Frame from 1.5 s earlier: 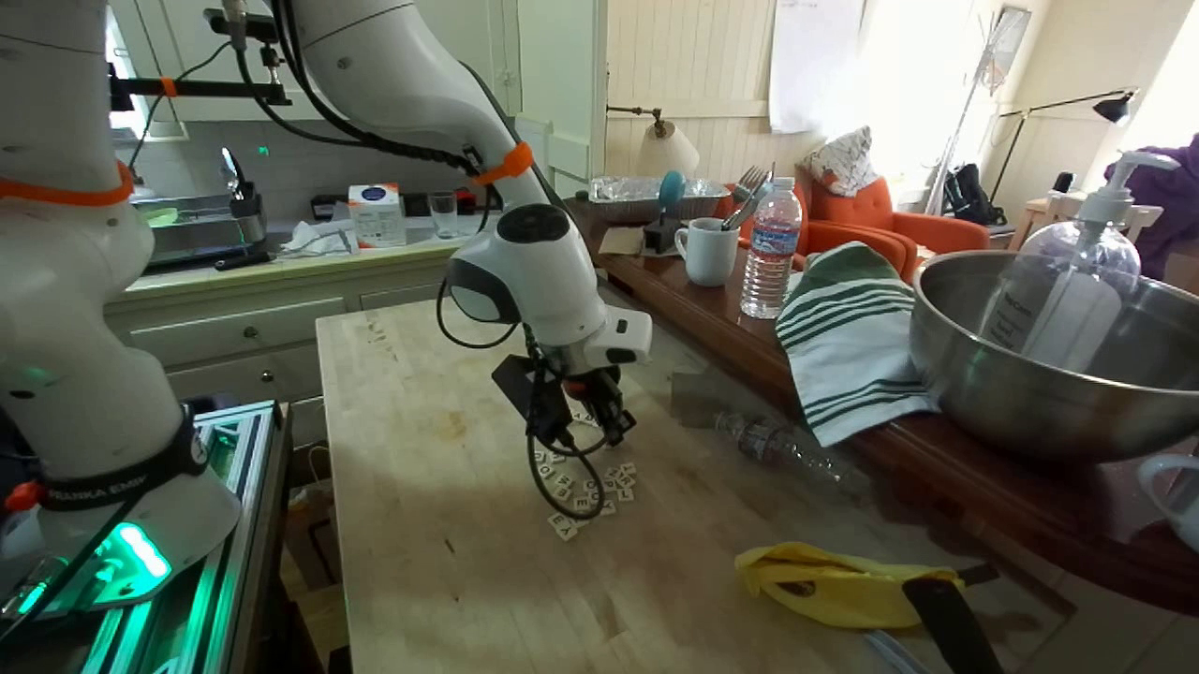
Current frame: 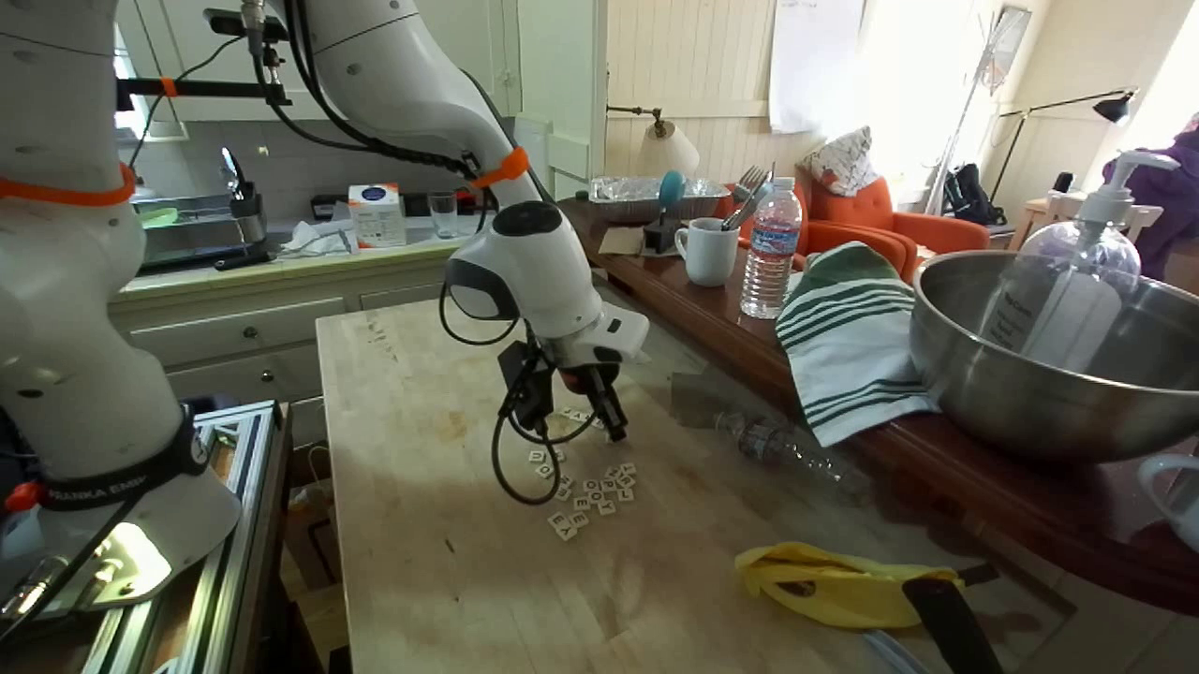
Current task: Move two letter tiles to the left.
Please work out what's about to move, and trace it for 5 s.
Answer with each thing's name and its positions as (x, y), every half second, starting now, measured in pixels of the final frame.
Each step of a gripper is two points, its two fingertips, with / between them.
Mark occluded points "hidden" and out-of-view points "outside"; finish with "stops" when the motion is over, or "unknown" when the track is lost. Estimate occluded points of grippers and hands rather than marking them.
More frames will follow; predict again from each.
gripper: (618, 436)/(618, 436) (617, 434)/(617, 433) (616, 432)/(616, 431) (616, 432)/(616, 431) (616, 430)/(616, 430) (616, 429)/(616, 428) (616, 429)/(616, 429) (620, 426)/(620, 426) (625, 404)/(625, 403) (610, 384)/(604, 379) (602, 397)/(572, 378)

